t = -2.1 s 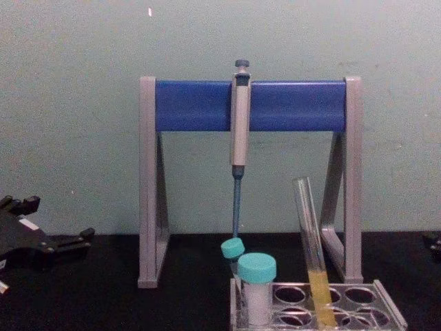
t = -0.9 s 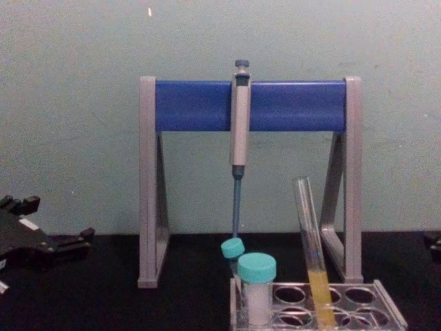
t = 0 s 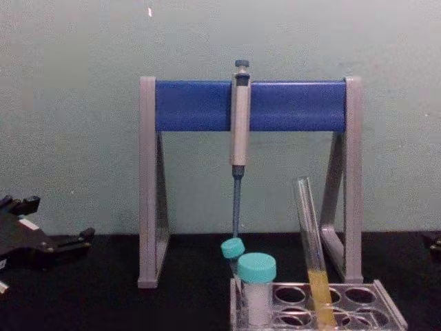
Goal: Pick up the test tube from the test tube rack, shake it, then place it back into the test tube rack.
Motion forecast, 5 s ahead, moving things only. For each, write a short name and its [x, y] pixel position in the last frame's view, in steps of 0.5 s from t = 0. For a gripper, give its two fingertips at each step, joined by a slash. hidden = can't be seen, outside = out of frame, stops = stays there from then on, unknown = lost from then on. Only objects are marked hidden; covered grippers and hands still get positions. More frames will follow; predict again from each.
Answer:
robot's right gripper: [427, 236]/outside [427, 236]/outside [427, 236]/outside [422, 233]/outside [385, 228]/[433, 203] [351, 231]/[393, 208] [313, 245]/[350, 218] [287, 248]/[322, 223] [280, 249]/[315, 225] [280, 249]/[315, 225] [287, 243]/[308, 229]

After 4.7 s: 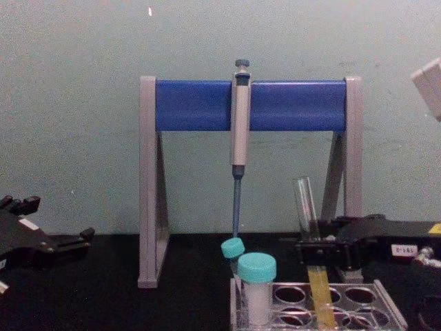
glass test tube with yellow liquid: [314, 255] [315, 255] [315, 254] [318, 248] [325, 232] [330, 200] [332, 176] [330, 168] [322, 173] [313, 178] [326, 175]
robot's right gripper: [282, 247]/[313, 226] [292, 240]/[305, 231] [296, 239]/[304, 233] [297, 232]/[305, 226] [306, 215]/[314, 209] [313, 179]/[322, 173] [314, 142]/[323, 137] [330, 141]/[339, 136] [343, 160]/[352, 154] [300, 157]/[309, 152] [306, 143]/[315, 139]

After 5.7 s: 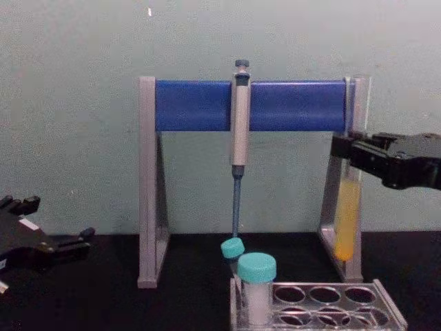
glass test tube with yellow liquid: [351, 168] [354, 187] [328, 184] [320, 178] [330, 173] [340, 169] [359, 173] [362, 188] [322, 204] [322, 179] [344, 173]
robot's right gripper: [336, 142]/[345, 137] [344, 158]/[354, 153] [308, 161]/[318, 156] [308, 147]/[317, 143] [323, 142]/[332, 138] [328, 140]/[337, 136] [345, 143]/[355, 139] [359, 167]/[369, 162] [305, 175]/[314, 170] [308, 153]/[317, 149] [329, 147]/[339, 143]

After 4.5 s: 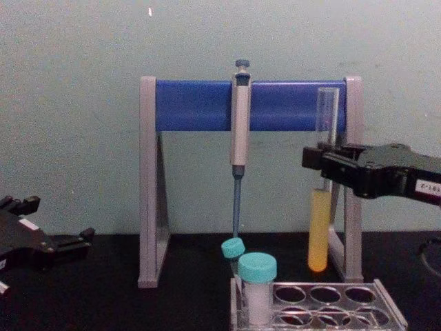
glass test tube with yellow liquid: [322, 179] [344, 173] [345, 171] [343, 172] [338, 182] [332, 197] [332, 208] [334, 221] [332, 237] [329, 246] [327, 253]
robot's right gripper: [308, 153]/[317, 149] [329, 147]/[339, 143] [330, 146]/[339, 141] [330, 146]/[339, 142] [325, 152]/[334, 148] [316, 174]/[325, 169] [317, 181]/[327, 177] [320, 194]/[329, 190] [317, 211]/[326, 207] [313, 228]/[321, 224] [311, 234]/[320, 229]

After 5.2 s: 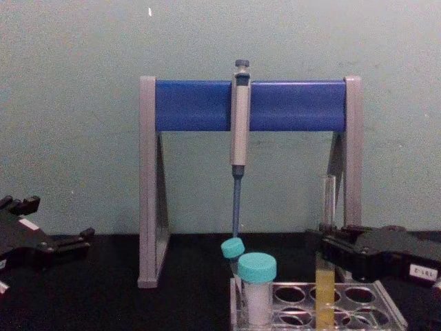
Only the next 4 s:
glass test tube with yellow liquid: [326, 255] [324, 256] [320, 256] [316, 255] stops
robot's right gripper: [310, 236]/[319, 231] [310, 236]/[319, 231] [303, 239]/[321, 229] [294, 244]/[330, 224] [299, 239]/[337, 217] [372, 228]/[421, 206] [402, 267]/outside [395, 300]/outside [394, 303]/outside

